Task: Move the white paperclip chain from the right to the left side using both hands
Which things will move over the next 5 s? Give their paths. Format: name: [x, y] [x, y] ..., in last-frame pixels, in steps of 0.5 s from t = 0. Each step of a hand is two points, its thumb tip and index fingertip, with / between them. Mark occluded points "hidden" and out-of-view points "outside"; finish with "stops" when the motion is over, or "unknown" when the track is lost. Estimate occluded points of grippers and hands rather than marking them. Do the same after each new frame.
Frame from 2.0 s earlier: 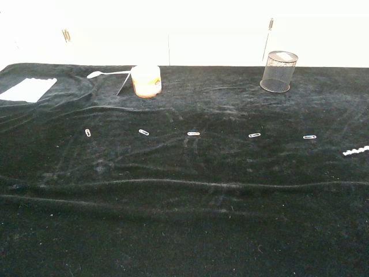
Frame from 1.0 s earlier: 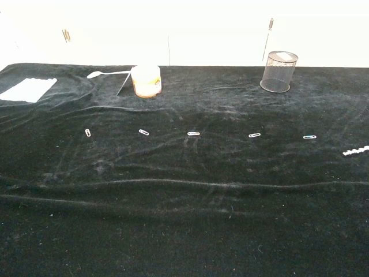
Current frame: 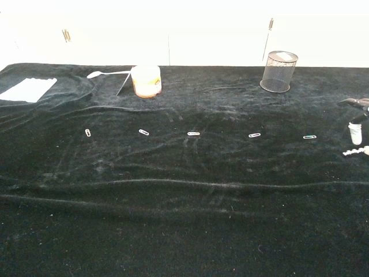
white paperclip chain: [358, 151] [358, 151] [357, 150] [357, 140] [331, 127] [265, 128] [245, 133] [224, 123] [168, 127] [148, 132] [134, 134]
small paperclip: [254, 135] [254, 135] [254, 135] [254, 135] [254, 135] [254, 135] [252, 133] [231, 121] [175, 126] [154, 131] [139, 133]
right robot hand: [364, 149]/[357, 143] [355, 154]/[348, 147] [351, 155]/[347, 150] [350, 145]/[347, 140] [324, 132]/[321, 128] [261, 132]/[257, 129] [239, 137]/[237, 134] [219, 127]/[216, 124] [164, 131]/[161, 128] [144, 135]/[142, 132] [130, 138]/[128, 134]

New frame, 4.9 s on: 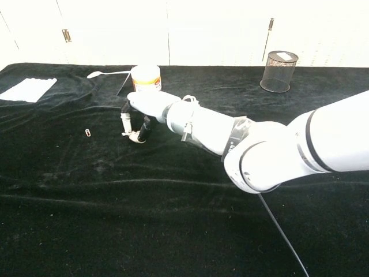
white paperclip chain: [134, 133] [133, 140] [142, 149] [142, 149] [140, 147] stops
small paperclip: [139, 132] [140, 138] [149, 146] [150, 145] [149, 142] stops
small paperclip: [138, 132] [138, 138] [147, 146] [147, 144] [145, 141] stops
left robot hand: outside outside outside outside outside outside [46, 147]/[53, 123] [97, 145]/[97, 127] [124, 147]/[123, 137] [135, 152]/[134, 142] [138, 153]/[138, 143]
right robot hand: [130, 136]/[129, 133] [129, 145]/[126, 141] [137, 155]/[134, 151] [145, 157]/[123, 125] [202, 130]/[174, 69] outside outside outside outside outside outside

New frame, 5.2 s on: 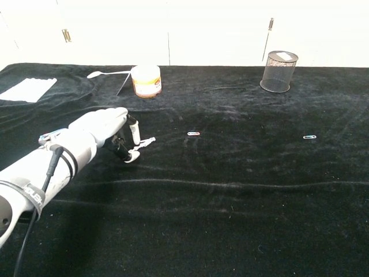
white paperclip chain: [140, 147] [140, 146] [138, 144] [137, 145] [136, 144] [135, 141] [132, 137] [124, 133] [115, 129] [106, 124] [96, 117]
small paperclip: [149, 142] [149, 143] [148, 142] [147, 142] [146, 141] [146, 139] [143, 138] [134, 135] [123, 133] [112, 129] [102, 122]
small paperclip: [145, 141] [146, 141] [145, 140] [145, 140] [144, 139] [143, 137] [140, 135] [132, 132] [121, 129] [110, 125] [100, 118]
left robot hand: [138, 153]/[138, 143] [134, 153]/[132, 144] [130, 152]/[129, 144] [130, 152]/[127, 147] [128, 150]/[126, 146] [127, 145]/[125, 142] [124, 141]/[121, 137] [116, 134]/[114, 131] [109, 127]/[105, 123] [102, 119]/[97, 116] [93, 112]/[89, 109]

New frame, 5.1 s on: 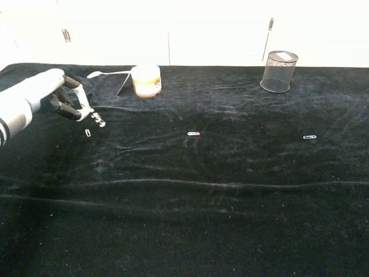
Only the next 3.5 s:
white paperclip chain: [95, 116] [84, 119] [82, 122] [79, 117] [59, 125] [49, 126] [60, 141] [77, 159]
small paperclip: [100, 121] [89, 125] [87, 128] [83, 123] [64, 131] [53, 134] [61, 143] [73, 155]
small paperclip: [97, 117] [86, 120] [84, 123] [81, 119] [61, 126] [51, 129] [62, 140] [78, 154]
small paperclip: [88, 133] [88, 133] [88, 132] [85, 126] [66, 134] [55, 137] [63, 141] [76, 147]
left robot hand: [91, 110]/[87, 107] [79, 113]/[76, 110] [78, 115]/[75, 113] [74, 111]/[71, 108] [52, 117]/[49, 114] [44, 119]/[40, 111] outside outside

